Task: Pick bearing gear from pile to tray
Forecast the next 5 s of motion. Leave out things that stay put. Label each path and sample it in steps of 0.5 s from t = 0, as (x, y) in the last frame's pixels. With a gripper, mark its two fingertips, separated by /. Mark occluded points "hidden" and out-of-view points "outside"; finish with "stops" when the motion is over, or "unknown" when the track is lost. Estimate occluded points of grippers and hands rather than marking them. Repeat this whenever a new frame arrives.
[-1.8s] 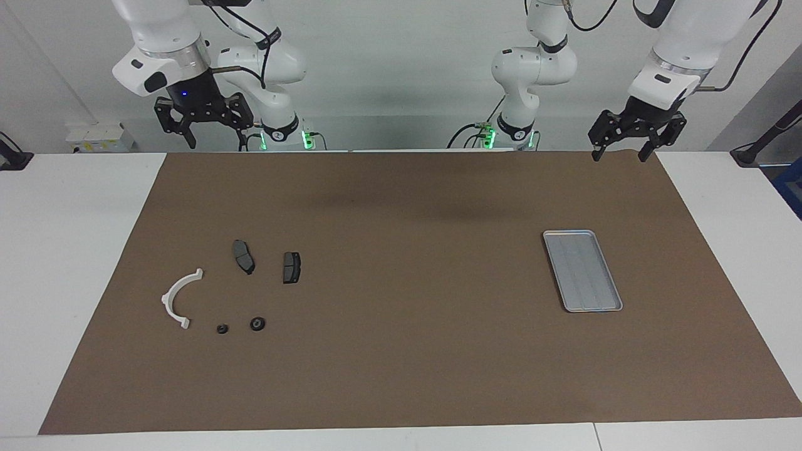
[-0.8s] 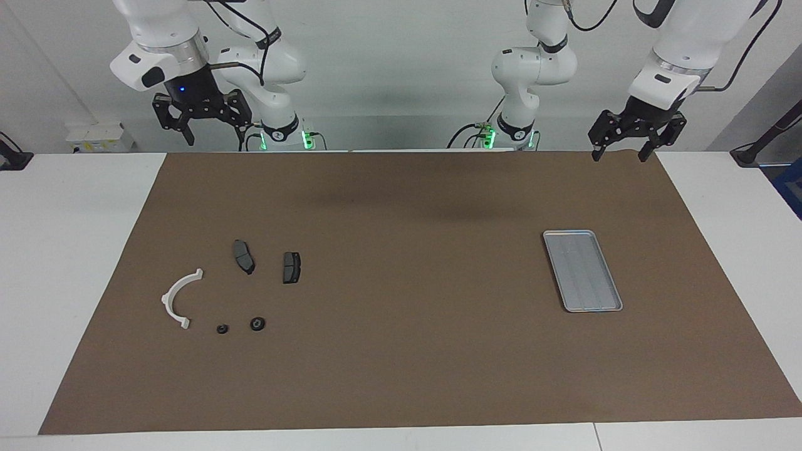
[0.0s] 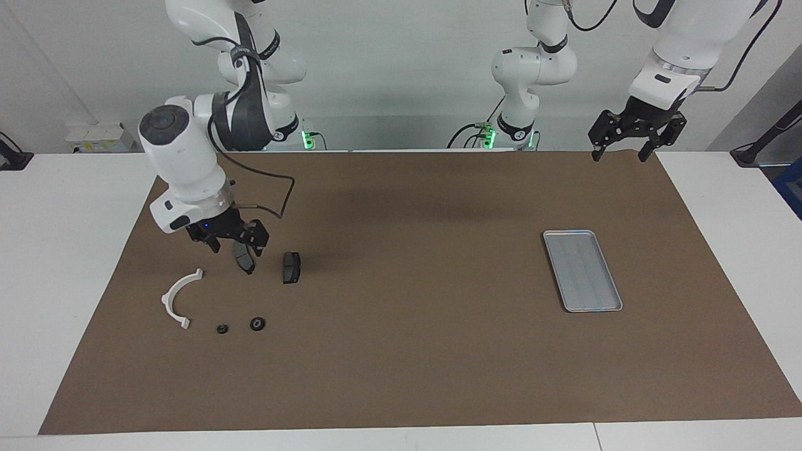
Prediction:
larger black bearing gear: (257, 323) (257, 323) (257, 323) (257, 323) (258, 323) (260, 323) (258, 318) (274, 292) (340, 250) (407, 240) (421, 251)
robot's left gripper: (599, 158)/(642, 158) (599, 158)/(642, 158) (599, 158)/(642, 158) (599, 158)/(642, 158) (598, 157)/(641, 158) (600, 157)/(643, 157) (600, 157)/(643, 157) (599, 159)/(642, 159) (597, 157)/(639, 157) (621, 160)/(661, 157) (595, 157)/(633, 154)
robot's right gripper: (222, 260)/(261, 264) (243, 299)/(275, 310) (243, 313)/(275, 325) (249, 317)/(276, 329) (247, 317)/(275, 330) (255, 323)/(266, 328) (254, 323)/(265, 328) (242, 291)/(255, 297) (331, 243)/(344, 249) (400, 237)/(411, 244) (423, 255)/(433, 262)

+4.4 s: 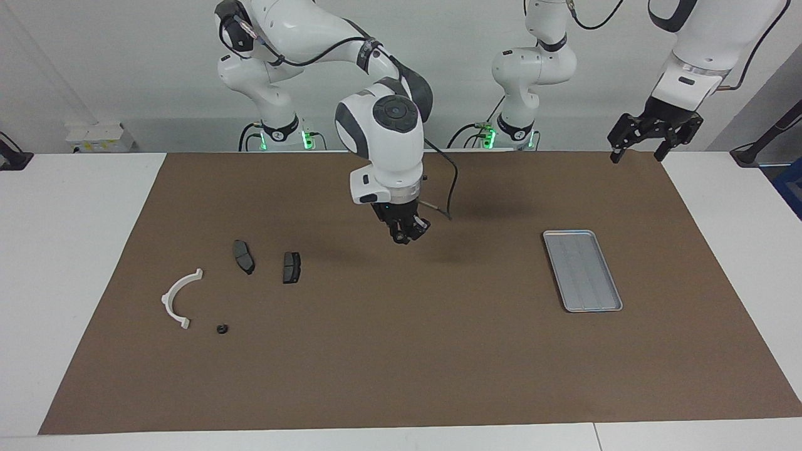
larger black bearing gear: (405, 238) (418, 249) (432, 260) (429, 267) stops
robot's left gripper: (616, 159)/(657, 157) (597, 157)/(635, 154) (580, 160)/(619, 157) (580, 165)/(619, 162) (576, 167)/(614, 163) (480, 172)/(517, 167) (437, 230)/(470, 223) (409, 261)/(440, 252) (409, 267)/(439, 258) stops
robot's right gripper: (394, 234)/(406, 241) (421, 251)/(431, 258) (425, 261)/(435, 268) (422, 266)/(432, 272) (399, 260)/(421, 276) (266, 274)/(302, 289) (188, 300)/(224, 313) (193, 315)/(227, 326) (200, 322)/(231, 333) (209, 325)/(238, 336) (212, 325)/(238, 335)

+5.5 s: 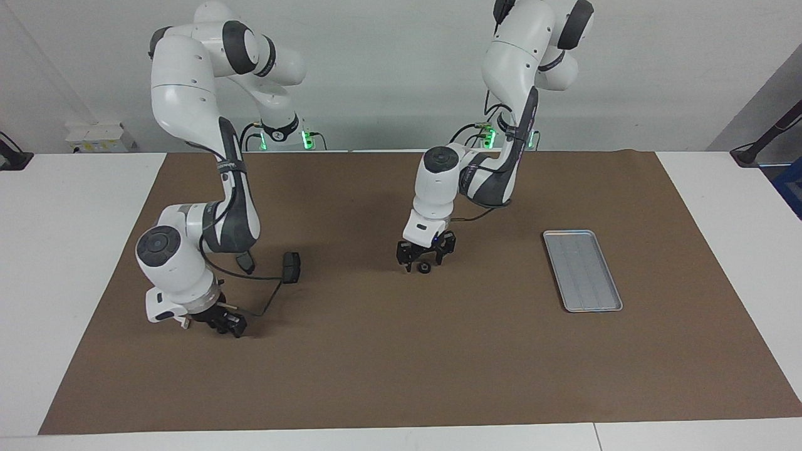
larger black bearing gear: (425, 267) (425, 267) (425, 267) (426, 266) (504, 260) (600, 243) (588, 246) (577, 248) stops
smaller black bearing gear: (222, 328) (224, 328) (227, 322) (251, 287) (269, 269) (340, 255) (409, 243) (434, 255) (438, 263) (434, 266) (431, 266)
robot's left gripper: (410, 273)/(438, 266) (413, 275)/(438, 269) (416, 275)/(435, 270) (420, 273)/(432, 270) (497, 269)/(511, 265) (613, 247)/(628, 246) (587, 250)/(600, 250) (574, 252)/(587, 252) (567, 254)/(582, 254) (564, 246)/(600, 245) (524, 249)/(559, 242)
robot's right gripper: (215, 327)/(237, 335) (220, 331)/(228, 334) (220, 323)/(228, 326) (239, 287)/(248, 289) (261, 267)/(271, 270) (332, 253)/(341, 258) (398, 241)/(406, 246) (426, 254)/(433, 259) (429, 264)/(436, 268) (428, 266)/(436, 270) (378, 270)/(406, 289)

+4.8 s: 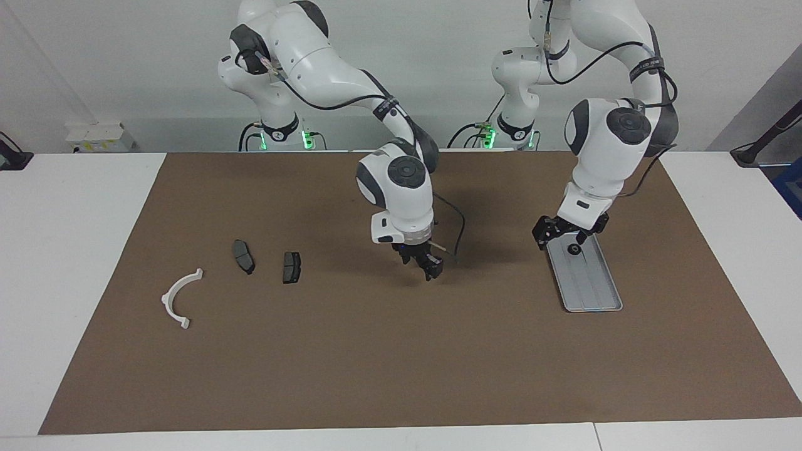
smaller black bearing gear: (431, 266) (431, 266) (431, 266) (431, 266) (431, 266) (431, 266) (466, 266) (562, 256) (590, 270) (588, 277) (583, 278)
robot's left gripper: (544, 248)/(579, 243) (477, 249)/(510, 240) (418, 261)/(449, 252) (415, 264)/(446, 256) (418, 267)/(446, 260) (425, 267)/(439, 264) (450, 271)/(458, 268) (582, 254)/(591, 253) (593, 273)/(602, 273) (584, 278)/(593, 278) (580, 278)/(589, 278)
robot's right gripper: (409, 265)/(429, 278) (325, 277)/(358, 292) (266, 285)/(302, 295) (256, 282)/(293, 293) (223, 264)/(264, 266) (203, 180)/(249, 180) (204, 163)/(250, 163) (215, 146)/(260, 144) (215, 142)/(259, 140) (214, 143)/(259, 142) (215, 158)/(258, 157)

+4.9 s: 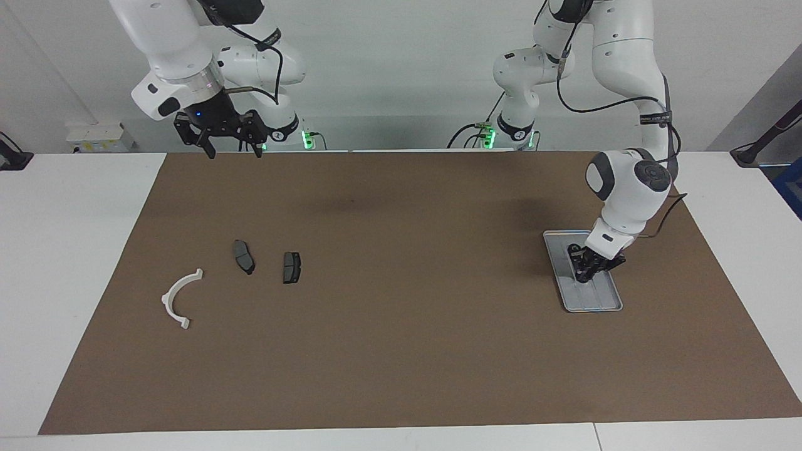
robot's left gripper: (580, 278)/(588, 278) (572, 276)/(603, 275) (630, 239)/(670, 235) (668, 164)/(704, 153) (647, 151)/(685, 142) (616, 147)/(657, 141) (612, 146)/(653, 141) (606, 149)/(647, 143) stops

